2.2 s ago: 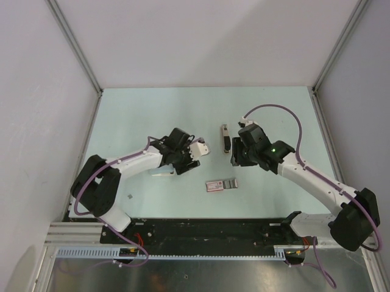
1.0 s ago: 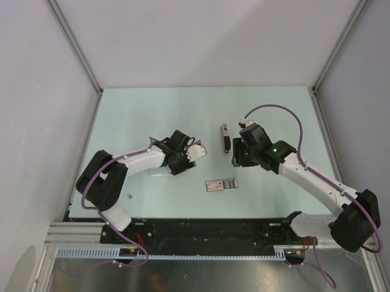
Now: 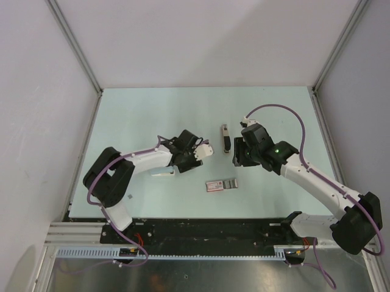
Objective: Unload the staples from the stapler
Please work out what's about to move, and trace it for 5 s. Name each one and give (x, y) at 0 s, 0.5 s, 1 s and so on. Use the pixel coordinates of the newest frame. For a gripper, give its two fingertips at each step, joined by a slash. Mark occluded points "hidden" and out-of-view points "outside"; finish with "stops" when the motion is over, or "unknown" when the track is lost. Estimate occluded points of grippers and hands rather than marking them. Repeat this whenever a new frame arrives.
robot's left gripper: (182, 154)/(186, 167) (182, 150)/(187, 163) (181, 147)/(186, 160) (185, 158)/(186, 172) (184, 158)/(181, 171) (186, 158)/(182, 168) (185, 161)/(183, 167) (185, 163)/(184, 166) (185, 164)/(185, 165) (214, 134)/(214, 135) (231, 111)/(231, 112)
robot's right gripper: (234, 161)/(243, 160) (234, 161)/(244, 160) (236, 161)/(246, 160) (237, 160)/(246, 159) (238, 160)/(247, 160) (240, 159)/(250, 159) (241, 160)/(250, 160) (240, 160)/(250, 160) (241, 159)/(251, 158) (241, 150)/(251, 150) (234, 135)/(242, 129)

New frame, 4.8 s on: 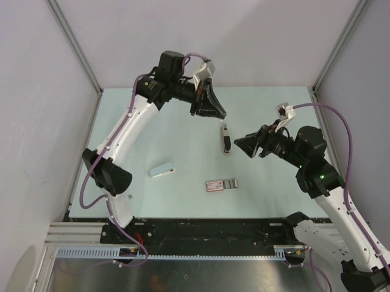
small silver staple strip: (222, 120) (227, 119) (231, 119) (233, 119) (233, 119) (234, 118) (235, 118) (236, 128) (235, 147) hidden hidden
robot's left gripper: (226, 116)/(226, 117) (239, 103)/(239, 103) (237, 112)/(237, 112) (236, 116)/(236, 116) (236, 116)/(236, 116) (237, 114)/(236, 115) (237, 114)/(237, 114) (223, 105)/(225, 110) (193, 126)/(205, 135) (193, 146)/(202, 157) (193, 148)/(201, 160)
robot's right gripper: (235, 140)/(245, 136) (234, 129)/(242, 123) (234, 123)/(241, 118) (233, 119)/(237, 116) (232, 118)/(235, 116) (232, 118)/(235, 117) (233, 118)/(234, 117) (236, 130)/(237, 130) (235, 165)/(237, 165) (230, 180)/(232, 180) (229, 183)/(231, 182)

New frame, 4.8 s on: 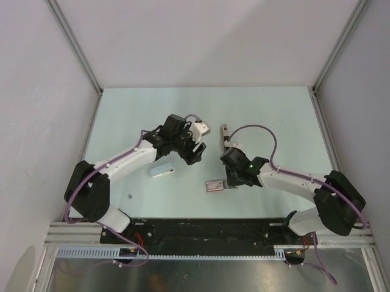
robot's left gripper: (193, 148)/(201, 159) (194, 149)/(202, 161) (195, 150)/(203, 162) (195, 150)/(203, 162) (196, 150)/(203, 162) (196, 150)/(203, 162) (199, 159)/(203, 173) (200, 167)/(202, 181) (202, 169)/(204, 183) stops
robot's right gripper: (229, 182)/(231, 182) (229, 183)/(231, 183) (229, 184)/(231, 183) (229, 185)/(231, 184) (229, 186)/(232, 185) (227, 185)/(232, 185) (240, 165)/(244, 166) (239, 183)/(242, 184) (238, 183)/(239, 183) (236, 183)/(236, 183) (231, 184)/(231, 184)

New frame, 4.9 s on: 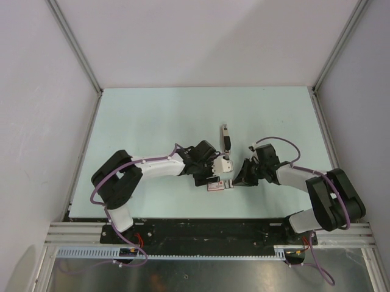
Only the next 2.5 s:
robot's left gripper: (204, 169)/(206, 183) (205, 169)/(207, 183) (205, 168)/(207, 182) (205, 168)/(207, 182) (199, 149)/(204, 168) unknown
robot's right gripper: (232, 183)/(233, 183) (226, 185)/(227, 185) (224, 186)/(225, 186) (226, 185)/(229, 187) (226, 162)/(240, 166) unknown

